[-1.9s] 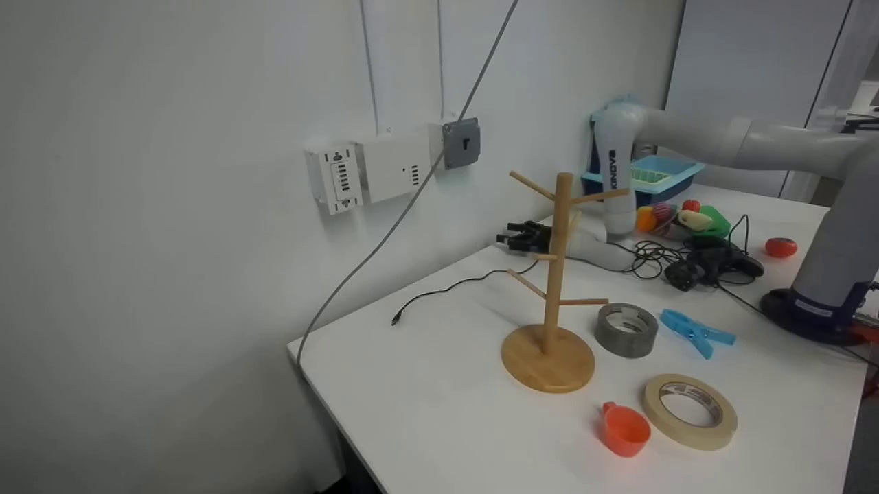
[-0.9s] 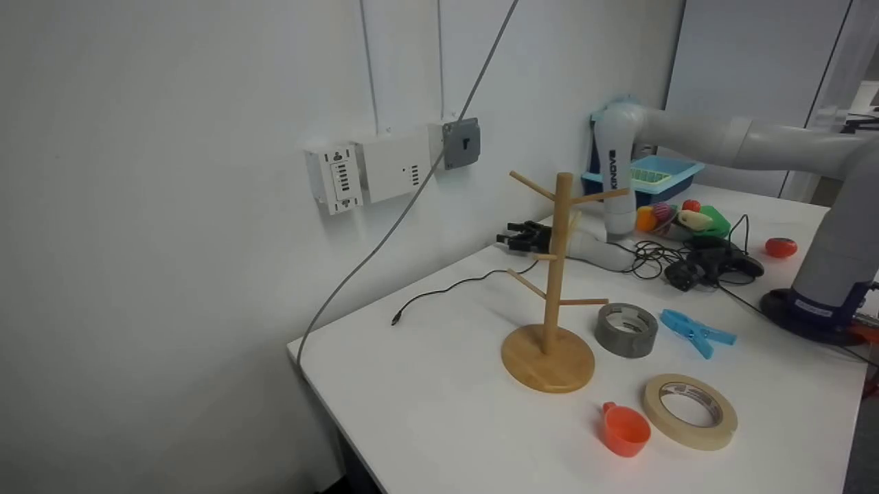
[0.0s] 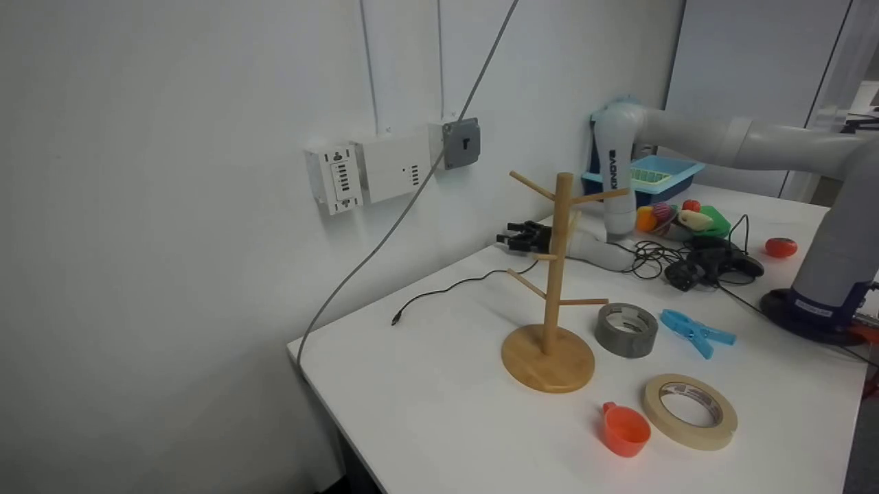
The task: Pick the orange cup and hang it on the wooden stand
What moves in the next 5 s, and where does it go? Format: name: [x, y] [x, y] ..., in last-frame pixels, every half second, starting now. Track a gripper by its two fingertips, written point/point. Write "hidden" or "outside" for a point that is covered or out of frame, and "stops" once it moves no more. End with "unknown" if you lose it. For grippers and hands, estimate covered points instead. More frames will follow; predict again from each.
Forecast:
gripper: outside outside outside outside outside outside [857, 334]/[822, 365] [820, 340]/[774, 364] [819, 343]/[771, 365] [759, 352]/[703, 364] [720, 387]/[664, 400]

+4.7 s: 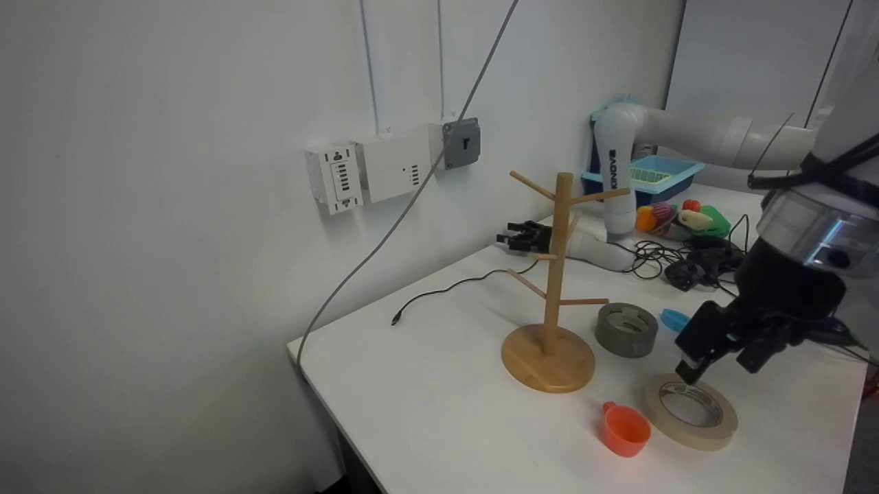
orange cup: [625, 429] [625, 429] [625, 429] [625, 429] [625, 429] [625, 429] [625, 429] [621, 431] [615, 433] [610, 422] [607, 397]
gripper: [743, 365]/[687, 377] [710, 393]/[655, 406] [691, 402]/[635, 415] [690, 401]/[634, 414] [677, 414]/[623, 430] [664, 418]/[611, 435] [657, 415]/[605, 431] [643, 420]/[591, 435] [626, 432]/[590, 443] [622, 431]/[590, 440] [620, 420]/[588, 431]

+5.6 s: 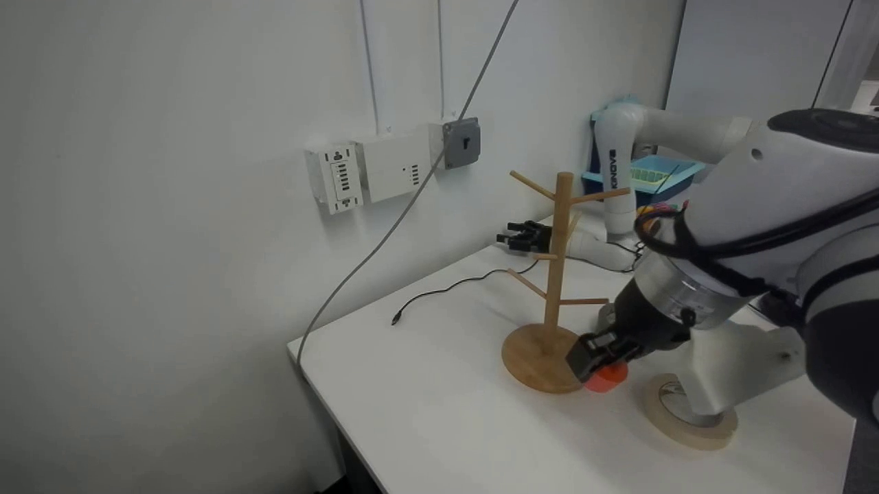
orange cup: [603, 368] [623, 326] [636, 304] [648, 296] [659, 295] [658, 307] [656, 314] [651, 312] [645, 311] [637, 313] [625, 318]
gripper: [609, 365]/[578, 376] [630, 318]/[600, 330] [642, 302]/[612, 315] [650, 290]/[618, 303] [671, 297]/[639, 311] [670, 314]/[636, 328] [664, 309]/[630, 323] [656, 304]/[623, 319] [653, 305]/[621, 320] [650, 309]/[619, 324] [635, 315]/[604, 330]

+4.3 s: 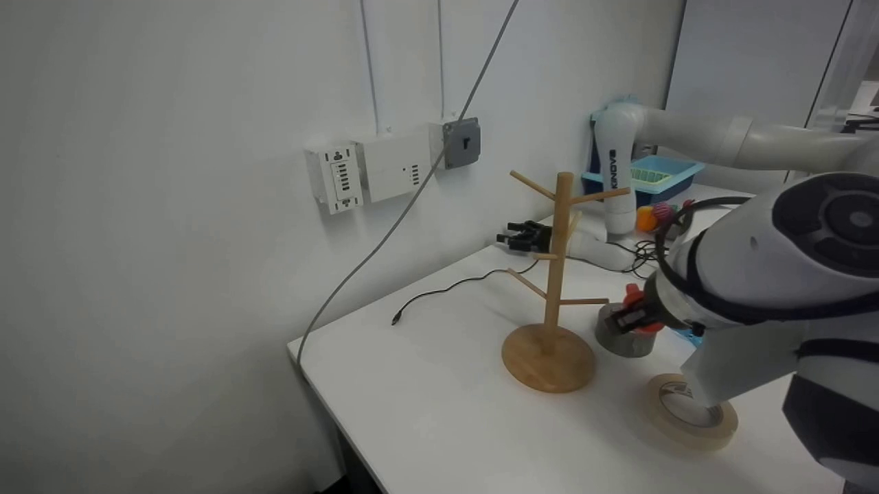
orange cup: [643, 310] [631, 315] [621, 319] [615, 322] [589, 320] [572, 320] stops
gripper: [653, 308]/[621, 323] [642, 311]/[610, 326] [632, 318]/[601, 333] [625, 316]/[595, 331] [633, 313]/[583, 338] [631, 312]/[582, 338] [636, 312]/[588, 341] [655, 312]/[610, 342] [675, 315]/[633, 346] [686, 299]/[645, 329] [703, 299]/[664, 329]

